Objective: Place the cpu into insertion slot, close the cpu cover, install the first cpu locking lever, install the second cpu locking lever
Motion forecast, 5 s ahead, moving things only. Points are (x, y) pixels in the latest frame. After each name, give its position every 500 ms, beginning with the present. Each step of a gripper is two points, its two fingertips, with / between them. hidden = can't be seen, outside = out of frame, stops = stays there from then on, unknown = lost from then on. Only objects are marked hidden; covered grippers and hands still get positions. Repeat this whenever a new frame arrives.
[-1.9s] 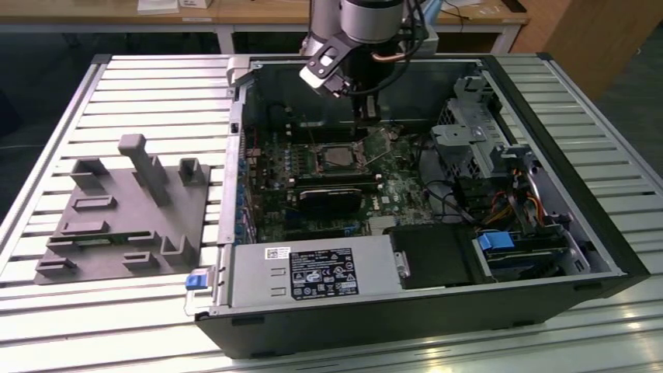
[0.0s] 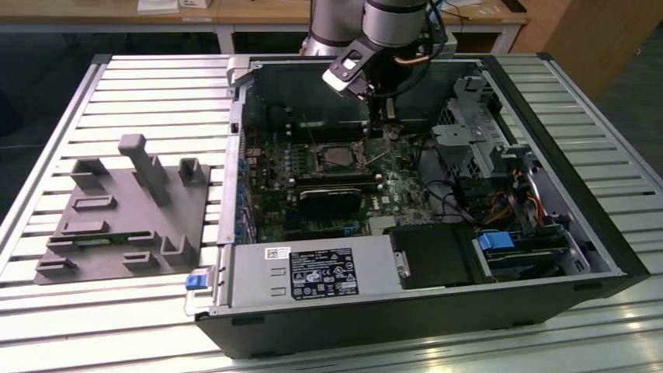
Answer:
gripper: (375, 142)/(375, 142) (378, 140)/(378, 140) (381, 140)/(381, 139) (385, 140)/(385, 139) (388, 140)/(388, 139) (391, 139)/(391, 139) (393, 139)/(393, 139) (395, 139)/(395, 139) stops

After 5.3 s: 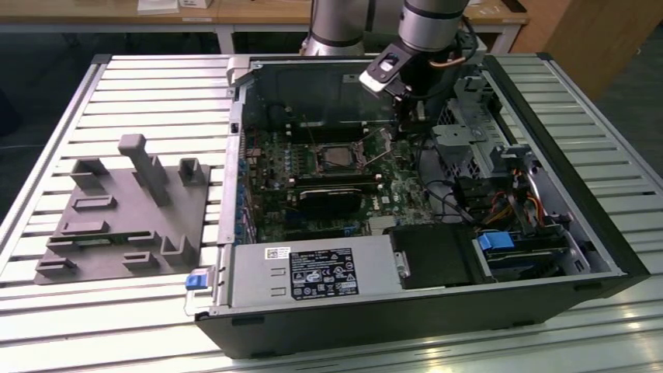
metal CPU socket cover: (373, 146) (373, 146) (370, 145) (367, 143) (364, 142) (361, 142) (353, 147) (340, 157) stops
gripper: (399, 143)/(399, 143) (397, 144)/(397, 144) (391, 145)/(391, 144) (382, 145)/(382, 145) (377, 145)/(377, 145) (372, 146)/(372, 145) (368, 146)/(368, 146) (365, 147)/(365, 147) (362, 148)/(362, 148) stops

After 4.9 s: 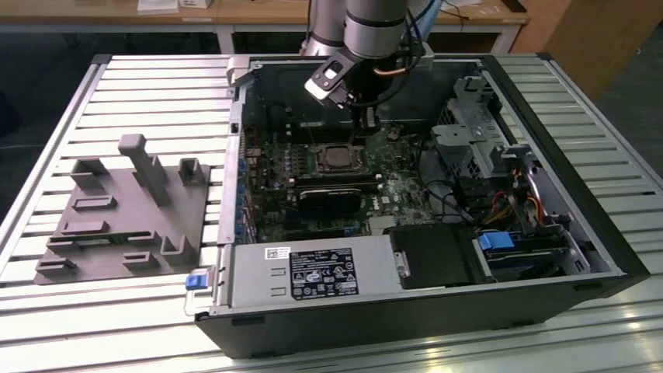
gripper: (358, 149)/(358, 149) (354, 149)/(354, 149) (350, 150)/(350, 149) (348, 150)/(348, 149) (346, 150)/(346, 150) (345, 150)/(345, 150) (345, 150)/(345, 149) (345, 148)/(345, 148) (346, 143)/(345, 143) (346, 137)/(346, 136) (346, 136)/(346, 136)

